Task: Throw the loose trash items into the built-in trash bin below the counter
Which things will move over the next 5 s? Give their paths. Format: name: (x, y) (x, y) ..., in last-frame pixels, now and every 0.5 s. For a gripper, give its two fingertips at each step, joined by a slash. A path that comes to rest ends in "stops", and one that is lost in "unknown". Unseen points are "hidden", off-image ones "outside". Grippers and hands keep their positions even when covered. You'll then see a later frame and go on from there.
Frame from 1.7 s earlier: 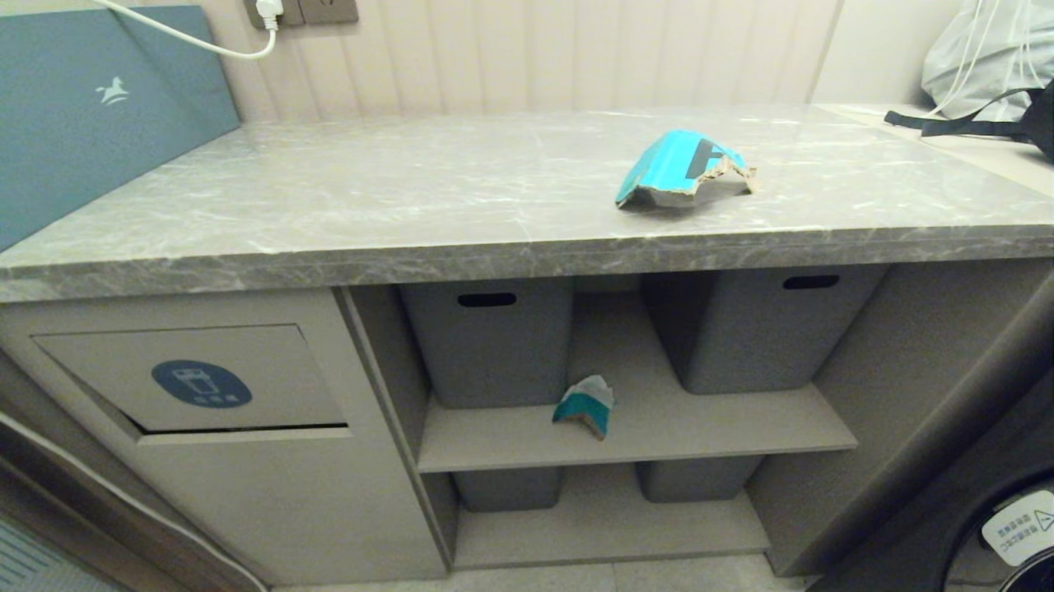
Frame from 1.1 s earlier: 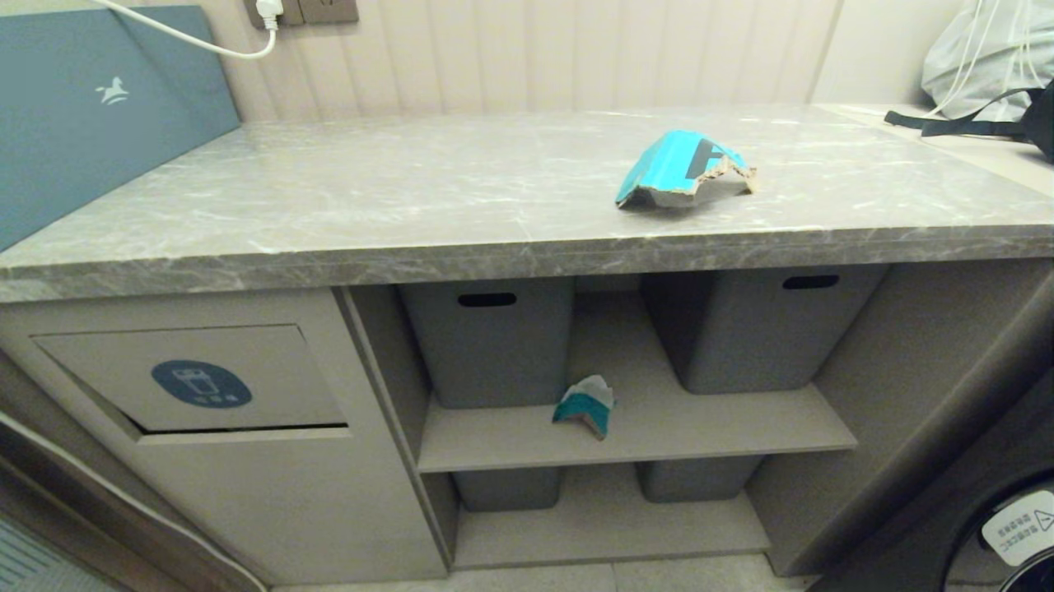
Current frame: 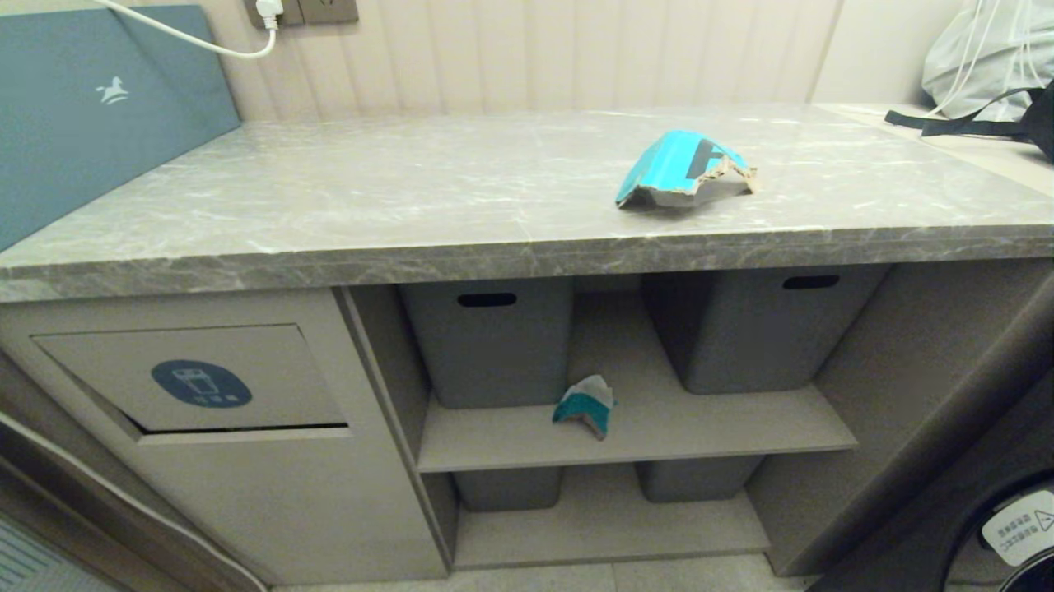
large turquoise cardboard piece: (685, 169) (685, 169) (685, 169) (685, 169) (685, 169) (684, 165) (681, 153) (681, 122) (677, 65) (638, 48) (587, 65)
robot's left gripper: outside outside outside outside outside outside outside outside outside outside (294, 69)/outside
robot's right gripper: outside (950, 92)/(950, 94) (785, 114)/(787, 133) (750, 85)/(772, 151) (703, 73)/(739, 158) (673, 82)/(714, 167) (670, 95)/(700, 153) (696, 98)/(698, 103) outside outside outside

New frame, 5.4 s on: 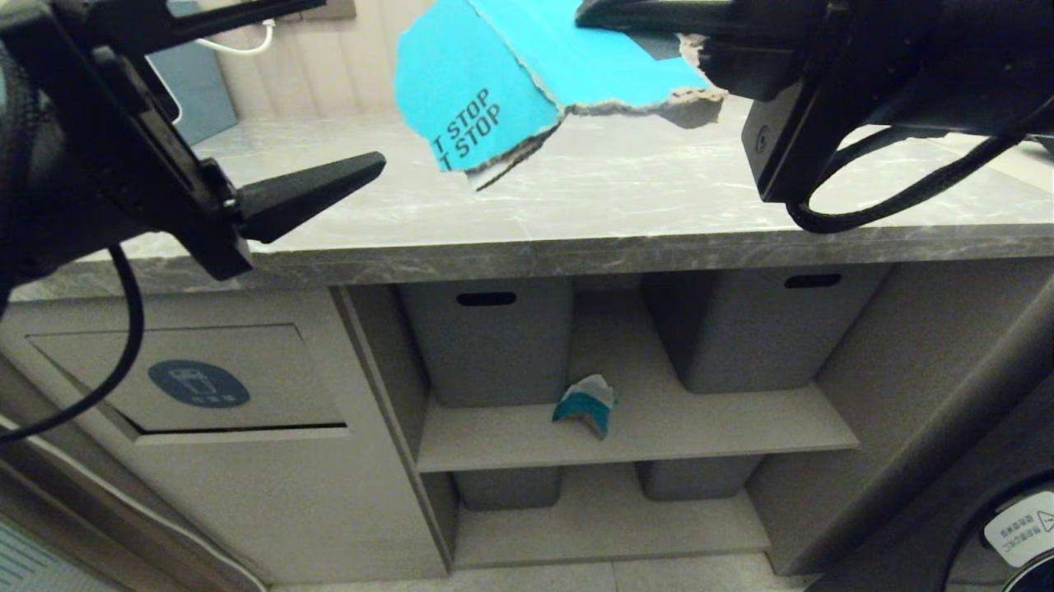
large turquoise cardboard piece: (545, 79) (519, 97) (502, 120) (507, 134) (497, 156) (461, 170) (412, 179) (366, 171) (321, 164) (280, 155) (284, 163)
robot's left gripper: (391, 152)/outside (458, 154)/outside (499, 182)/outside (505, 153)/(497, 44) (500, 99)/(499, 87) (469, 111)/(469, 103) (427, 125)/(430, 122) (342, 103)/(347, 101) (292, 101)/(297, 99) (301, 102)/(307, 101) (312, 84)/(318, 83)
robot's right gripper: outside outside outside/(524, 6) outside/(523, 16) outside/(527, 55) outside/(601, 131) (850, 67)/(848, 78) (981, 335)/(983, 337) (974, 561)/(977, 558) (1034, 589)/(1038, 588) outside

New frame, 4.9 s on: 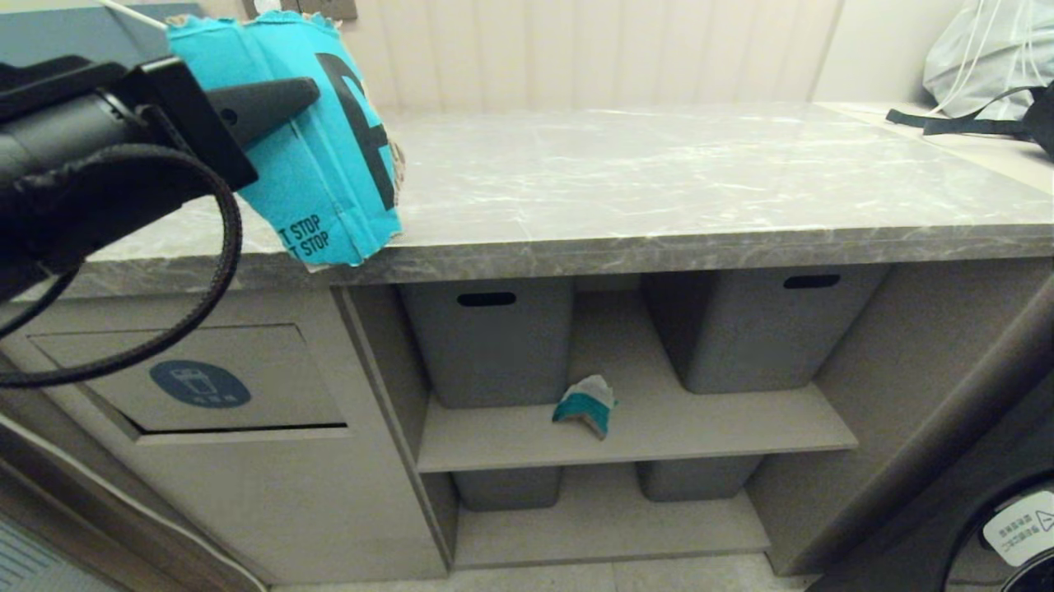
large turquoise cardboard piece: (293, 137) (252, 238) (97, 356) (85, 477) (130, 489) (190, 446) (224, 414) (243, 396) (252, 392) (263, 389) (298, 408)
trash bin flap with blue label: (196, 380) (196, 380) (196, 380) (196, 380) (196, 380) (196, 380) (198, 369) (199, 358) (199, 350) stops
robot's left gripper: (314, 81)/(319, 80) (261, 201)/(267, 202) (76, 289)/(82, 288) (11, 444)/(14, 438) (103, 477)/(103, 471) (161, 437)/(160, 432) (189, 381)/(188, 377) (215, 386)/(214, 382) (232, 358)/(231, 354) (248, 365)/(240, 339) (266, 372)/(253, 326)

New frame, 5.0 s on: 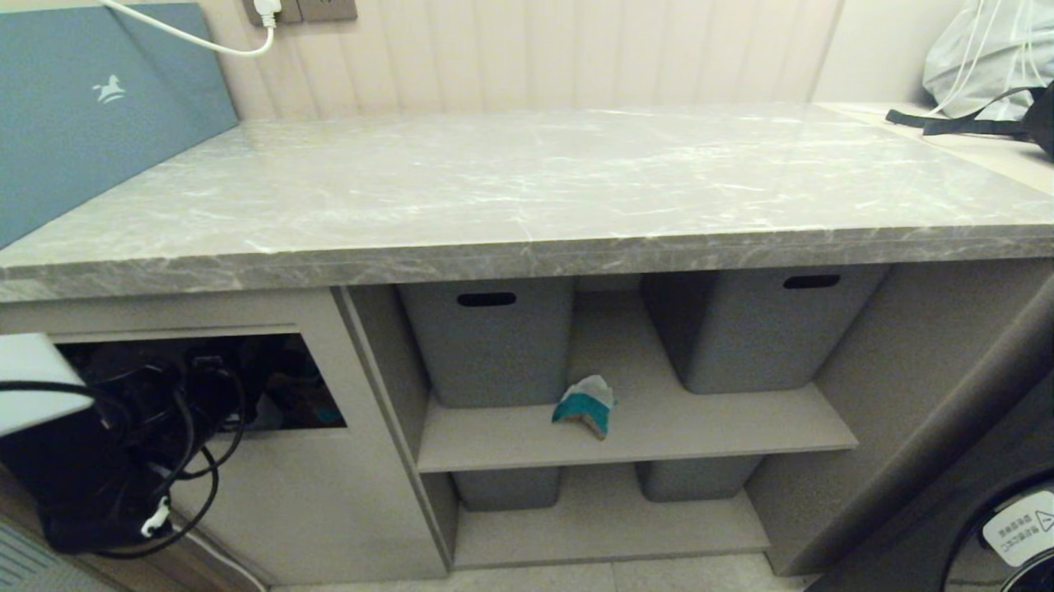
small turquoise and white cardboard scrap: (585, 405) (585, 405) (585, 405) (585, 405) (585, 405) (585, 400) (588, 381) stops
trash bin flap with blue label: (199, 342) (199, 352) (196, 379) (197, 376) (197, 377) (190, 373) (163, 342) stops
robot's left gripper: (266, 372)/(253, 326) (237, 400)/(220, 342) (158, 465)/(140, 399) (137, 394)/(138, 392) (269, 413)/(270, 414) (360, 470)/(362, 473) (439, 489)/(441, 492) (538, 448)/(540, 449) (596, 429)/(599, 428) (598, 436)/(600, 436) (610, 444)/(612, 446)

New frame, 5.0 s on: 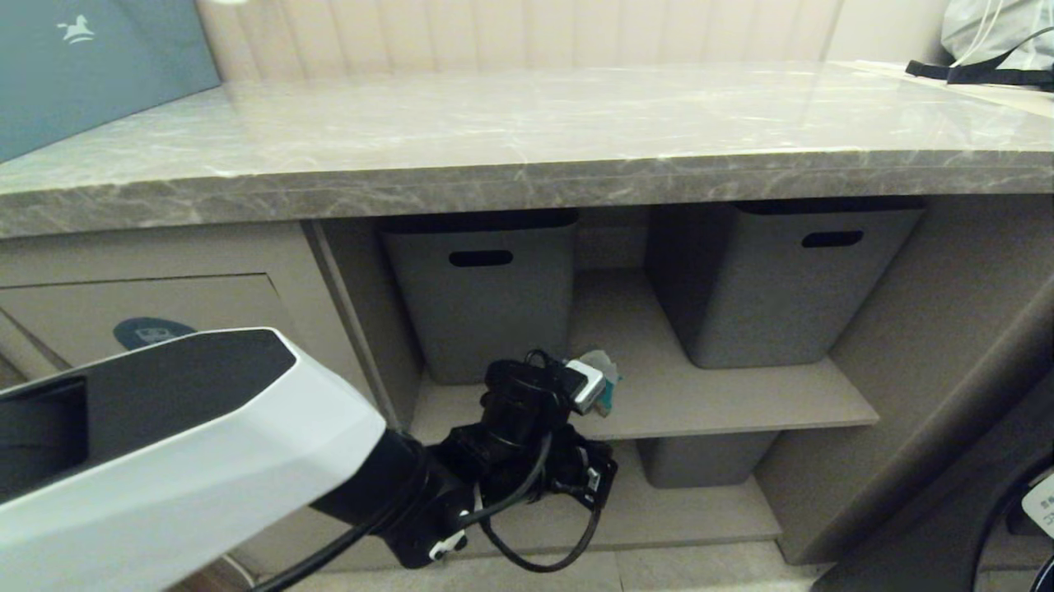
robot's left gripper: (610, 444)/(612, 446) (592, 423)/(594, 424) (610, 442)/(612, 444) (659, 406)/(661, 405) (630, 398)/(633, 395) (606, 403)/(633, 367) (585, 410)/(618, 360) (579, 410)/(607, 351) (588, 402)/(612, 340) stops

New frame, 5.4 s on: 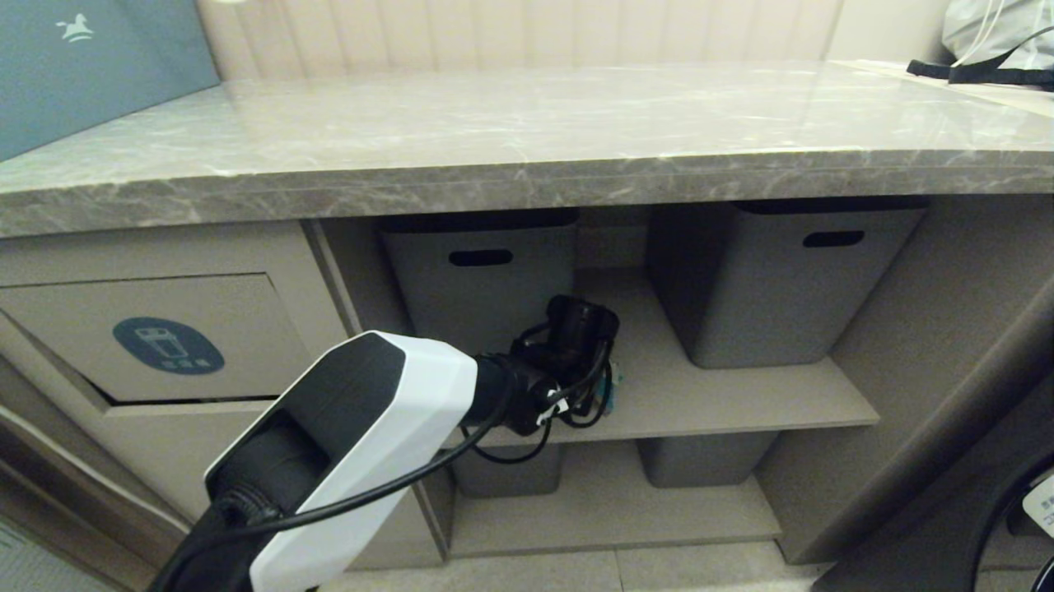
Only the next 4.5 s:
small turquoise and white cardboard scrap: (588, 381) (588, 381) (590, 380) (594, 375) (591, 390) (525, 481) (378, 538) (179, 498) (154, 445) (140, 416)
robot's left gripper: (594, 390)/(617, 330) (595, 392)/(618, 333) (594, 392)/(617, 332) (600, 376)/(611, 348) (605, 382)/(606, 380) (537, 470)/(539, 468) (359, 552)/(362, 550) (135, 518)/(137, 515) (72, 462)/(74, 460) (142, 424)/(142, 422)

